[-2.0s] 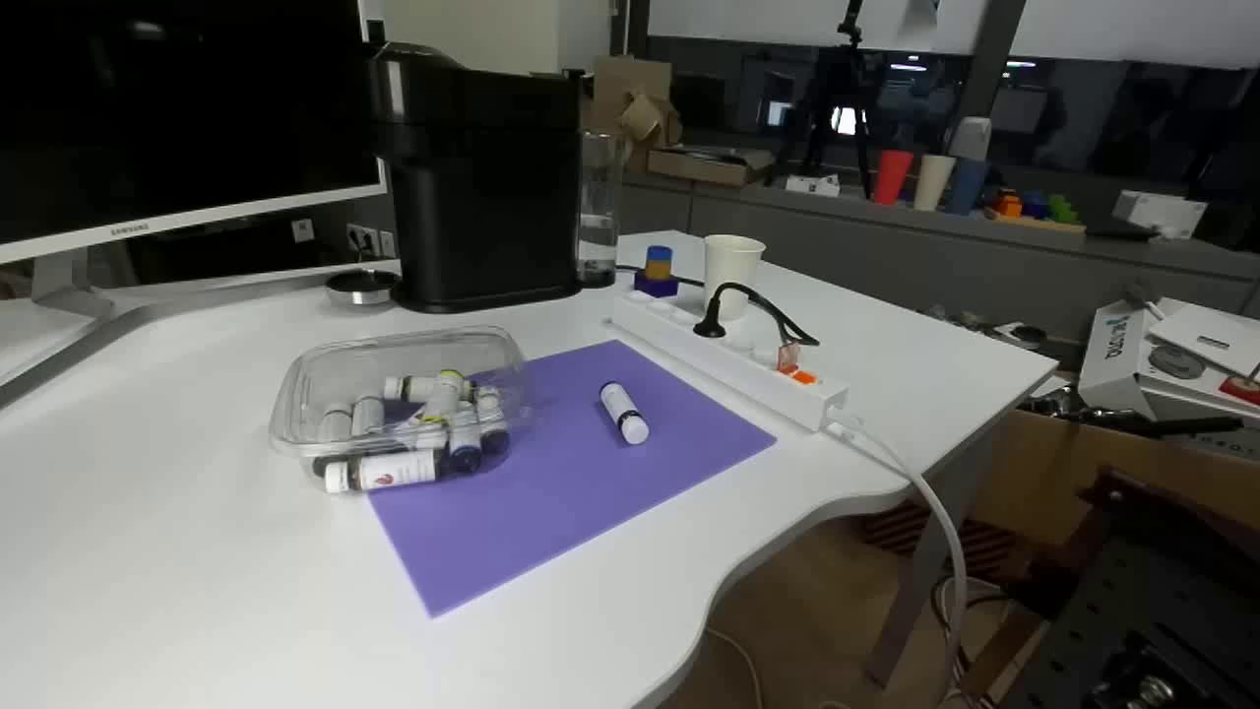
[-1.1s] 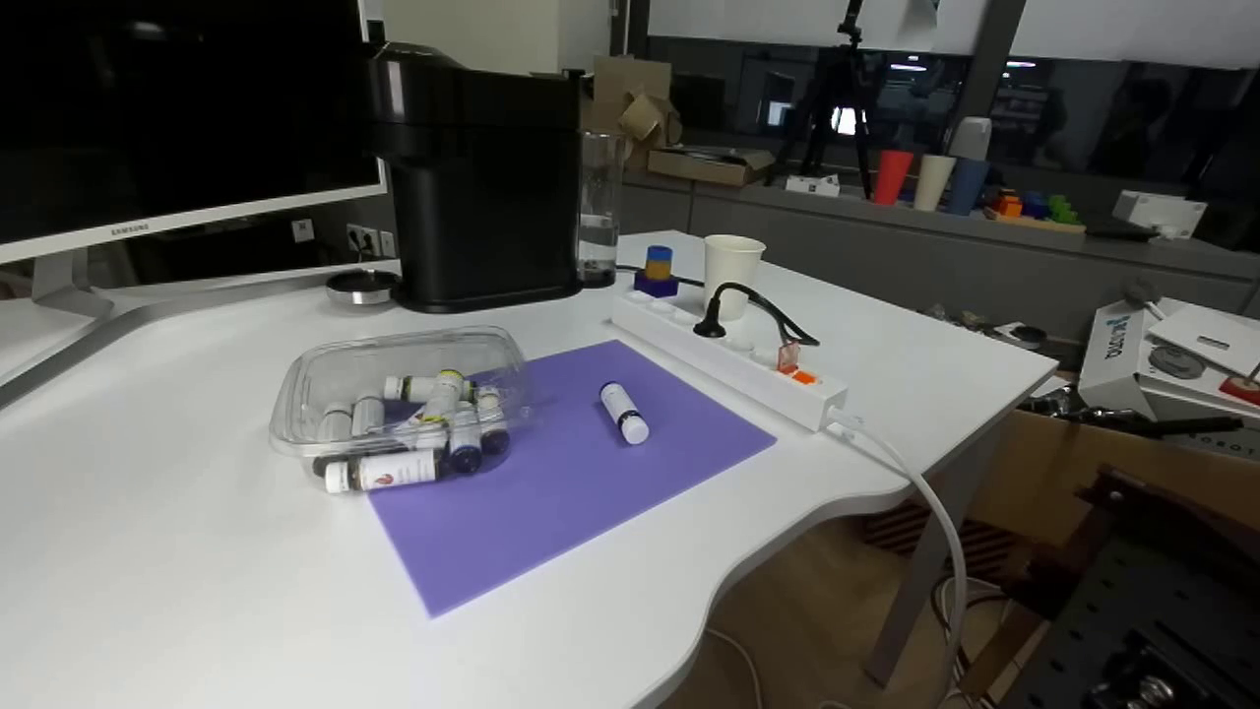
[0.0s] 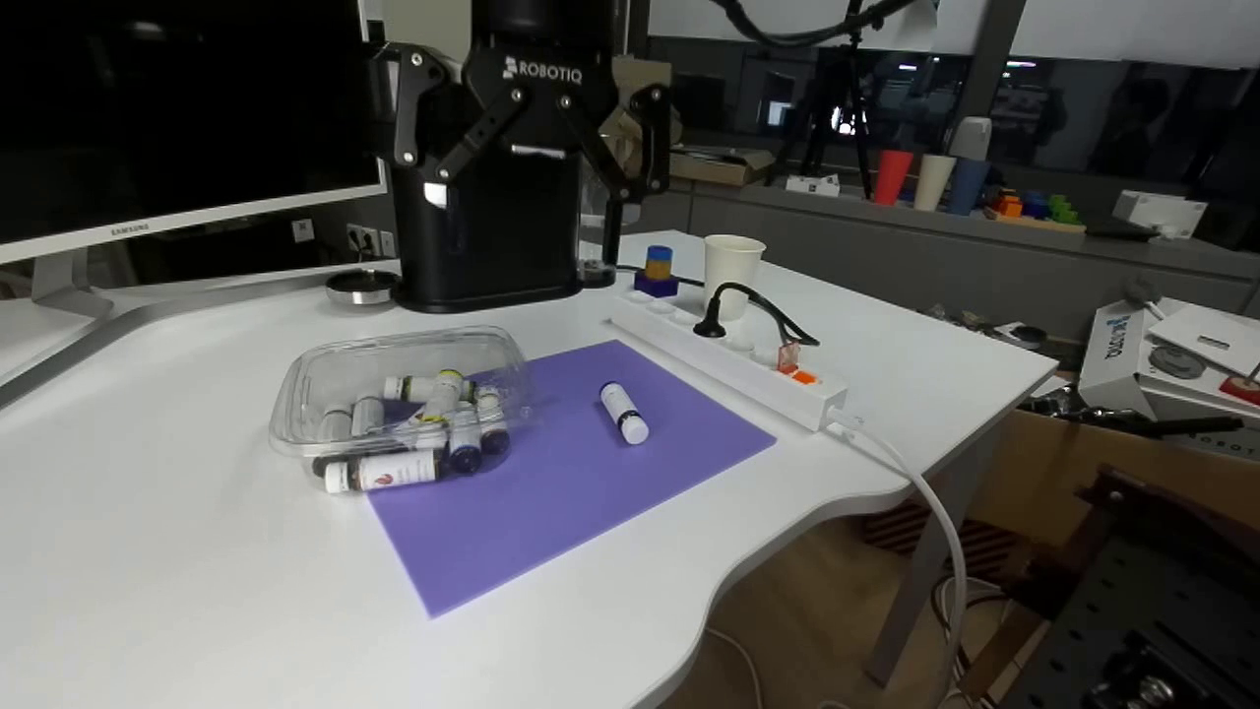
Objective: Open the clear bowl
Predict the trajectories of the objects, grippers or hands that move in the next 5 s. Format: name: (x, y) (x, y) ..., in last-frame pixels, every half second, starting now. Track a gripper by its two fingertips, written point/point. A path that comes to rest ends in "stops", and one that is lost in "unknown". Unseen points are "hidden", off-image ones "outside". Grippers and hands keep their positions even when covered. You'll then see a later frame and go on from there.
gripper: (602, 256)/(462, 246) (590, 325)/(471, 307) (585, 328)/(470, 309) (570, 380)/(460, 357) (535, 404)/(420, 376) (511, 404)/(393, 372) (548, 404)/(434, 364) (600, 414)/(492, 375) (589, 422)/(480, 384) (592, 421)/(485, 388) (551, 416)/(489, 396)

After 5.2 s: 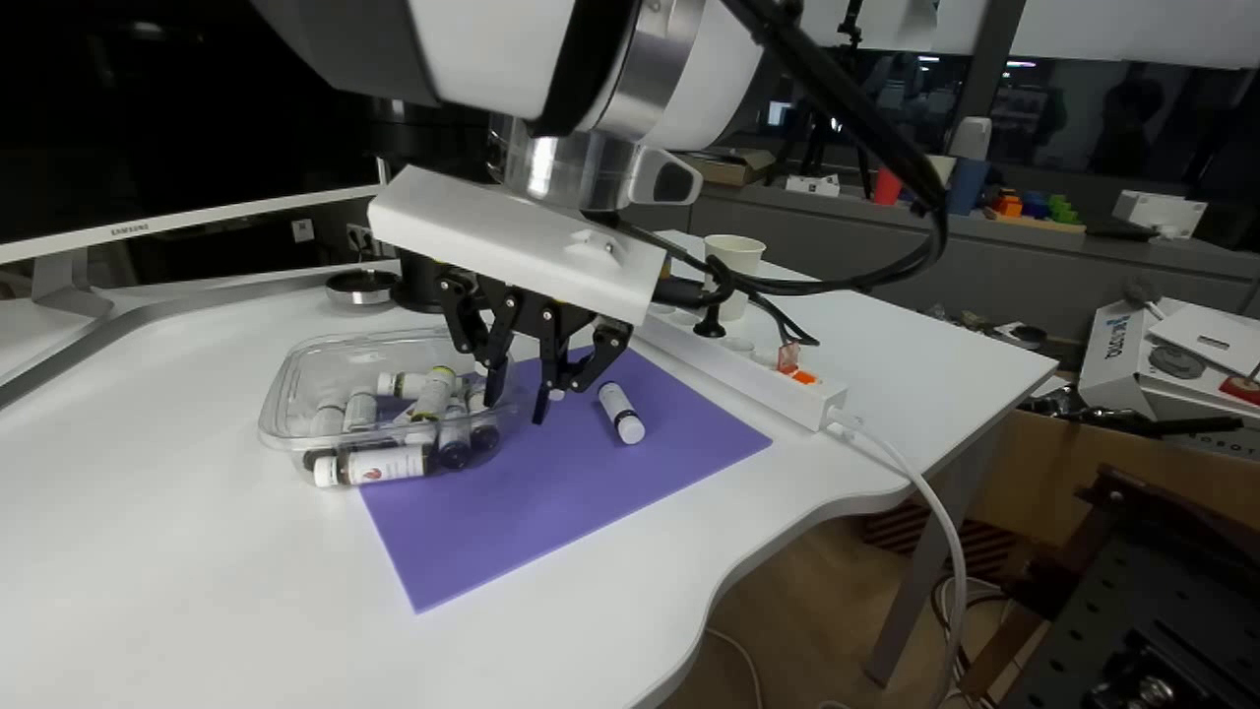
clear plastic container of small bottles: (392, 406) (373, 404) (358, 416) (364, 436) (382, 450) stops
clear hinged plastic lid: (390, 382) (371, 382) (350, 395) (356, 415) (380, 428) stops
gripper: (539, 412)/(496, 398) (514, 389)/(491, 381) (471, 370)/(459, 366) (502, 391)/(494, 389) (560, 407)/(527, 399) (552, 404)/(545, 403) (572, 421)/(526, 410) (604, 433)/(495, 409) (582, 455)/(523, 443) (546, 442)/(545, 442) (528, 412)/(527, 412)

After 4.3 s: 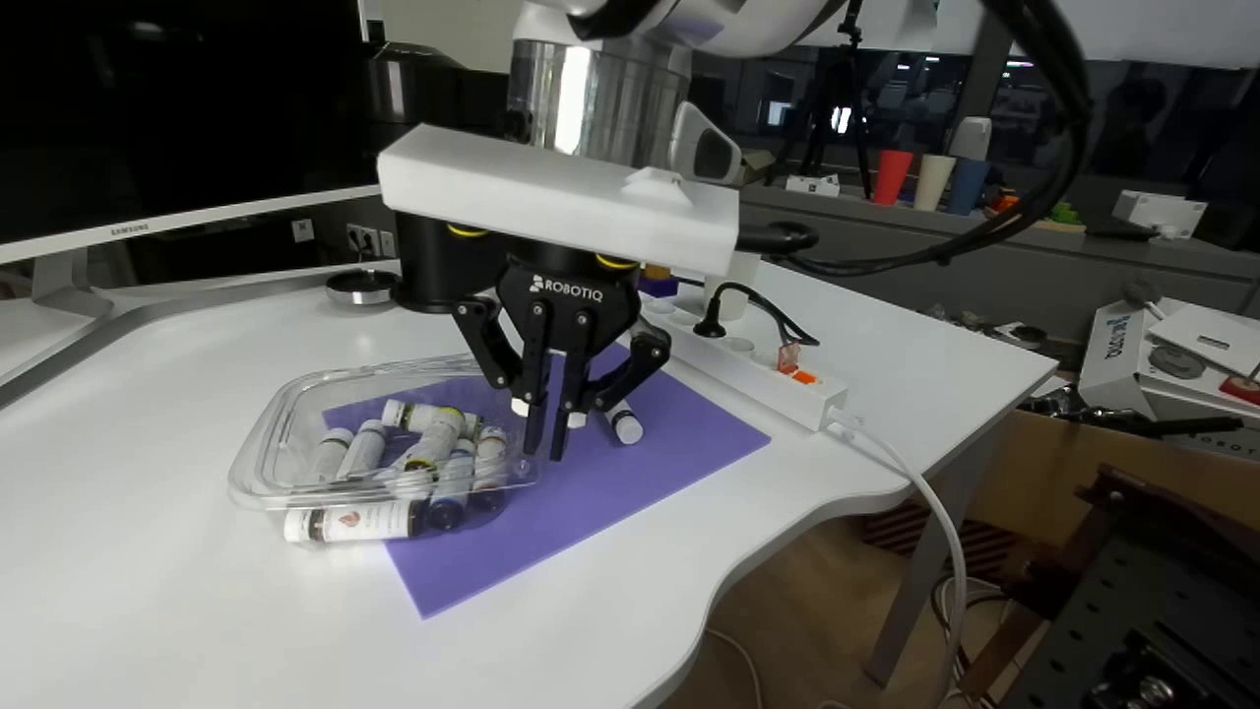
clear hinged plastic lid: (386, 429) (386, 429) (386, 429) (386, 429) (386, 429) (386, 429) (386, 429) (386, 429) (382, 431) (368, 427) (356, 408)
gripper: (560, 448)/(536, 443) (540, 435)/(539, 435) (518, 384)/(516, 383) (552, 394)/(487, 379) (594, 418)/(469, 389) (594, 454)/(466, 423) (576, 452)/(450, 420) (561, 449)/(438, 416) (539, 442)/(415, 408) (522, 442)/(392, 406) (495, 433)/(359, 393)

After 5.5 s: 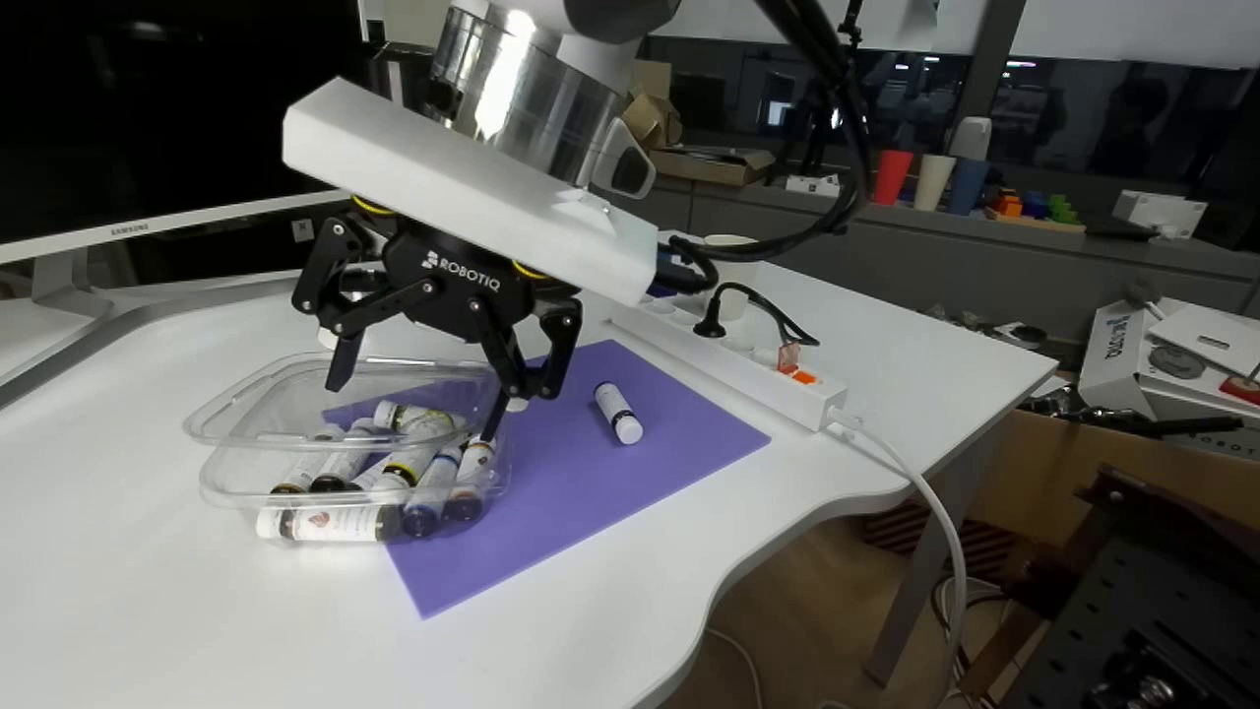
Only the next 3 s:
clear hinged plastic lid: (350, 400) (336, 365) (343, 320) (376, 284) (411, 280) (418, 328) (421, 356)
gripper: (485, 429)/(348, 386) (472, 390)/(344, 338) (442, 355)/(323, 289) (462, 285)/(361, 217) (494, 215)/(402, 150) (555, 272)/(458, 227) (691, 404)/(583, 384)

